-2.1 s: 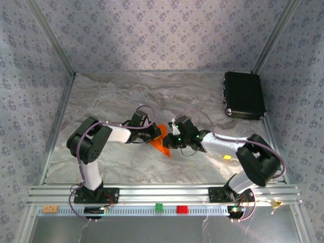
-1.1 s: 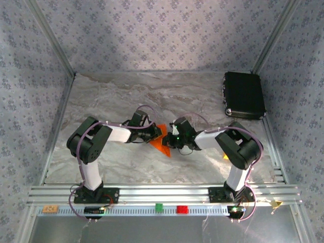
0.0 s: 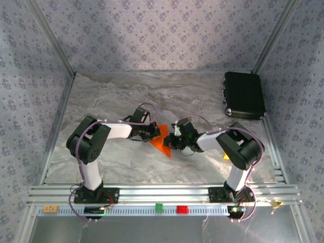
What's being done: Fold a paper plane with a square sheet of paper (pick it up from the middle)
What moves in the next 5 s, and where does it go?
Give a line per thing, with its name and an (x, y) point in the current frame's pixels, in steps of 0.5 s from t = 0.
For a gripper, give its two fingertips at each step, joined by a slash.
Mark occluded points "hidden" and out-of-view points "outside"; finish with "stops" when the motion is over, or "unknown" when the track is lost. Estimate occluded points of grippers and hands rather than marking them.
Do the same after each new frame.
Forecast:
robot's left gripper: (160, 135)/(160, 135) (157, 128)/(157, 128) (151, 123)/(151, 123) (164, 133)/(164, 133) (164, 136)/(164, 136) stops
robot's right gripper: (163, 144)/(164, 144) (164, 144)/(164, 144) (164, 145)/(165, 145) (165, 146)/(165, 146) (166, 146)/(166, 146) (161, 144)/(162, 144) (166, 150)/(166, 150) (174, 160)/(174, 160) (170, 153)/(170, 153) (172, 160)/(172, 160) (176, 156)/(176, 156)

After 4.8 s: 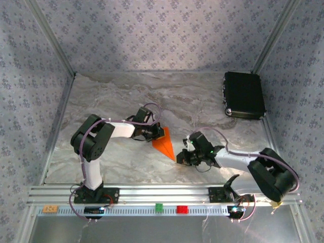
orange folded paper: (163, 141) (163, 141) (163, 141) (163, 141) (163, 141) (163, 141) (162, 140) (171, 136) (181, 131) (189, 125) (191, 122)
robot's left gripper: (164, 136)/(164, 136) (164, 136)/(164, 136) (164, 136)/(164, 136) (164, 136)/(164, 136) (164, 136)/(164, 136) (164, 136)/(164, 136) (163, 135)/(163, 135) (157, 127)/(162, 124) (148, 123)/(154, 120) (142, 125)/(148, 122) (137, 126)/(144, 123)
robot's right gripper: (176, 161)/(176, 161) (175, 154)/(177, 155) (174, 153)/(177, 155) (174, 154)/(178, 156) (171, 156)/(175, 158) (169, 152)/(173, 154) (171, 150)/(171, 150) (176, 149)/(176, 149) (189, 144)/(189, 144) (194, 140)/(194, 140) (199, 137)/(199, 137)

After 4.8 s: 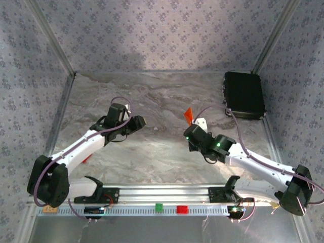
orange folded paper: (191, 123) (191, 121) (184, 128) (176, 136) (174, 139) (175, 140) (175, 141) (176, 143) (176, 143) (176, 144) (174, 145)
robot's left gripper: (138, 126)/(144, 123) (136, 127)/(142, 123) (124, 128)/(130, 124) (120, 130)/(126, 125) (133, 133)/(136, 131) (137, 131)/(140, 129) (140, 130)/(142, 129) (149, 132)/(151, 131) (168, 137)/(170, 136) (171, 140)/(171, 140) (169, 143)/(169, 143)
robot's right gripper: (196, 138)/(196, 138) (198, 135)/(198, 135) (191, 141)/(191, 141) (170, 155)/(177, 149) (180, 145)/(180, 145) (177, 150)/(177, 150) (174, 151)/(174, 151) (181, 144)/(182, 145) (188, 148)/(188, 148) (187, 152)/(188, 152) (182, 146)/(186, 150)

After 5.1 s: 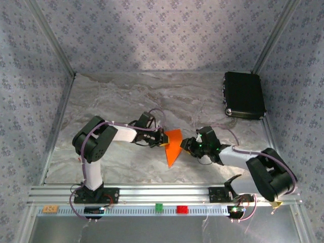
robot's left gripper: (169, 143)/(169, 143) (169, 143)/(169, 143) (168, 142)/(169, 141) (171, 142)/(172, 141) (168, 147)/(168, 147) (168, 147)/(168, 147) (168, 147)/(168, 147) (165, 143)/(168, 142) (164, 151)/(171, 153) (164, 150)/(170, 154) (164, 151)/(169, 154)
robot's right gripper: (181, 145)/(184, 148) (179, 143)/(182, 145) (180, 142)/(181, 142) (182, 142)/(182, 143) (179, 142)/(181, 144) (177, 139)/(179, 142) (176, 139)/(177, 140) stops

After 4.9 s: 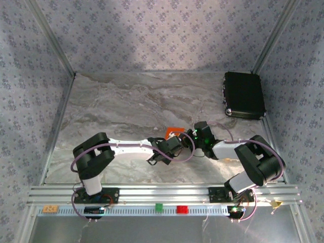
robot's left gripper: (164, 151)/(169, 155) (165, 151)/(167, 153) (166, 152)/(166, 152) (168, 152)/(168, 152) (171, 152)/(171, 152) stops
robot's right gripper: (177, 138)/(178, 138) (178, 138)/(178, 138) (180, 134)/(182, 138) (190, 137)/(193, 141) (190, 140)/(193, 143) (185, 141)/(187, 142) (174, 141)/(175, 141) stops

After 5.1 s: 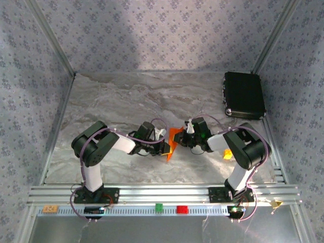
robot's left gripper: (172, 152)/(172, 152) (170, 155)/(171, 155) (171, 156)/(171, 156) (172, 157)/(172, 157) (171, 162)/(172, 162) (169, 166)/(170, 166) (169, 152)/(170, 152) (176, 150)/(177, 150) (176, 151)/(177, 151) (175, 155)/(175, 155) (171, 163)/(171, 163)

